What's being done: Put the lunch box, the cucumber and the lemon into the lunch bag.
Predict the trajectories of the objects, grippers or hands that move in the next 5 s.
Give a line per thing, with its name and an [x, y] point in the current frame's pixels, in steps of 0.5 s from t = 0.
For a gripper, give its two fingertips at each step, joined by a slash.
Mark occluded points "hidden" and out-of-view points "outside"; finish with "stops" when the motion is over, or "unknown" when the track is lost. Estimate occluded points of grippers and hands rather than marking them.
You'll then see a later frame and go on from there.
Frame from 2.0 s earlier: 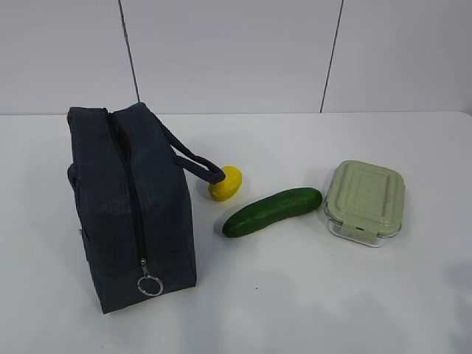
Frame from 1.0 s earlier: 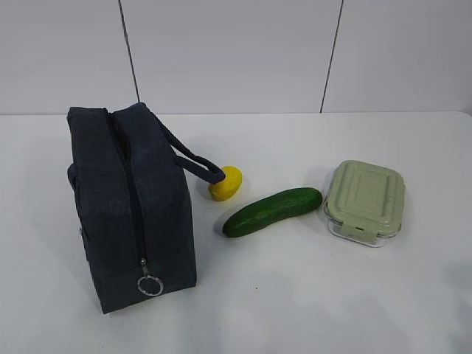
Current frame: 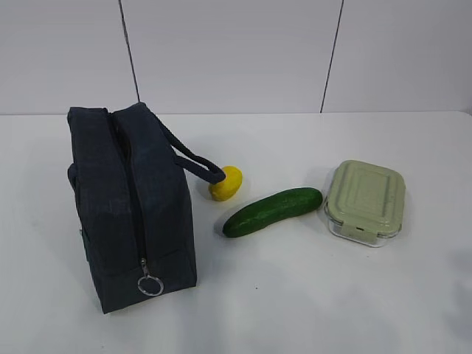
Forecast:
robot's right gripper: outside outside outside [382, 177]/[421, 194] [393, 179]/[426, 196] [404, 178]/[429, 197] [387, 203]/[409, 221] [392, 190]/[408, 211] [392, 188]/[407, 209] [389, 192]/[403, 213] [386, 191]/[399, 212]

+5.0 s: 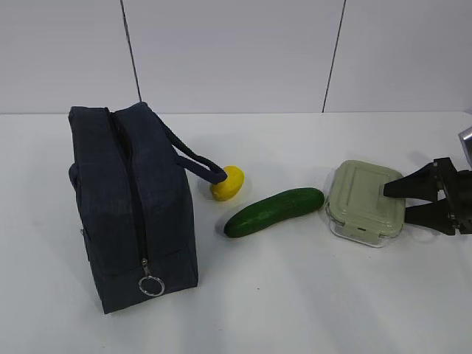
robot's right gripper: [386, 191]/[399, 212] [386, 190]/[399, 211] [385, 188]/[398, 210] [381, 190]/[395, 212] [381, 193]/[394, 211] [378, 194]/[391, 212] [379, 194]/[390, 209] [379, 194]/[390, 209] [379, 194]/[389, 209] [377, 194]/[386, 209] [376, 184]/[384, 198]

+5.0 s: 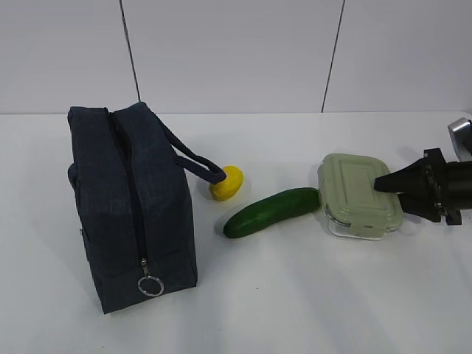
dark blue lunch bag: [133, 208] [133, 208] [133, 208] [133, 208] [133, 208] [133, 208] [133, 208] [132, 208] [127, 203] [114, 205] [97, 212]
green-lidded lunch box: [359, 195] [369, 182] [384, 158] [399, 136] [405, 134] [405, 135] [405, 136] [406, 137] [406, 137] [391, 123] [364, 100]
robot's left gripper: outside outside outside outside outside outside/[4, 115] [44, 137]/[62, 110] [80, 150]/[89, 139] [89, 142]/[89, 142] [61, 126]/[61, 126] [75, 127]/[75, 127]
robot's right gripper: [375, 186]/[383, 200] [384, 169]/[393, 185] [403, 135]/[414, 152] [415, 117]/[427, 135] [420, 115]/[433, 134] [420, 115]/[433, 134] [420, 116]/[433, 134] [420, 117]/[433, 136] [420, 117]/[433, 136] [421, 111]/[434, 131] [378, 75]/[394, 97]

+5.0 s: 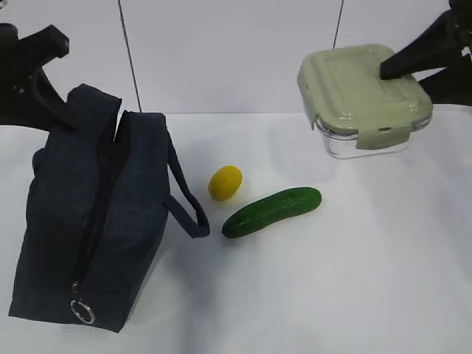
dark blue lunch bag: [97, 212] [104, 208] [112, 189] [107, 190] [94, 180] [110, 168] [105, 168] [102, 175] [118, 185] [123, 191] [110, 191]
green-lidded lunch box: [364, 100] [287, 97] [221, 97] [172, 112] [163, 126] [142, 141] [123, 153] [118, 175] [128, 199] [132, 213] [122, 211]
robot's left gripper: [75, 127]/[75, 127] [90, 129]/[90, 129] [91, 108]/[91, 108] [90, 110]/[90, 110] [104, 95]/[104, 95] [122, 79]/[122, 79] [123, 77]/[123, 77] [122, 83]/[122, 83] [112, 95]/[112, 95] [93, 93]/[93, 93] [69, 104]/[69, 104]
robot's right gripper: [378, 75]/[394, 97] [298, 65]/[320, 87] [237, 71]/[262, 91] [176, 80]/[204, 98] [180, 105]/[206, 119] [148, 120]/[175, 133] [125, 126]/[151, 142] [105, 108]/[139, 128] [96, 117]/[130, 137] [100, 97]/[130, 123] [217, 129]/[247, 138]

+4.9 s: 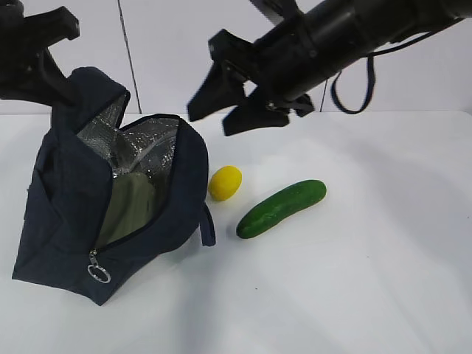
green-lidded lunch box: [124, 211] [113, 211] [116, 211] [119, 211] stops
green cucumber: [282, 208] [282, 209] [282, 209] [282, 209] [282, 209] [280, 211] [278, 213] [276, 215] [278, 207] [253, 140] [205, 103]
robot's left gripper: [74, 101]/[74, 101] [61, 107]/[61, 107] [64, 108]/[64, 108] [65, 105]/[65, 105] [68, 102]/[68, 102] stops
robot's right gripper: [191, 118]/[221, 130] [305, 151]/[343, 157] [298, 146]/[332, 162] [288, 172]/[320, 187] [275, 189]/[302, 205] [267, 199]/[293, 216] [266, 203]/[291, 219] [267, 208]/[287, 220] [268, 207]/[290, 218] [261, 140]/[285, 144] [188, 88]/[214, 98]

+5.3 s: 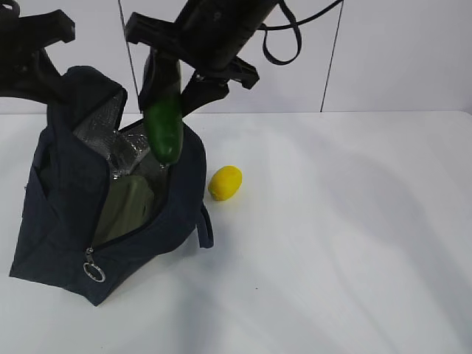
green cucumber: [164, 117] [146, 129] [137, 169] [129, 187] hidden hidden hidden hidden hidden hidden hidden
robot's right gripper: [145, 104]/[174, 112] [126, 115]/[157, 122] [115, 156]/[146, 161] [108, 161]/[150, 167] [110, 108]/[154, 113] [186, 75]/[224, 74] [220, 103]/[254, 104] [240, 136]/[275, 137] [226, 158]/[259, 167] [210, 162]/[240, 174] [211, 171]/[238, 184]

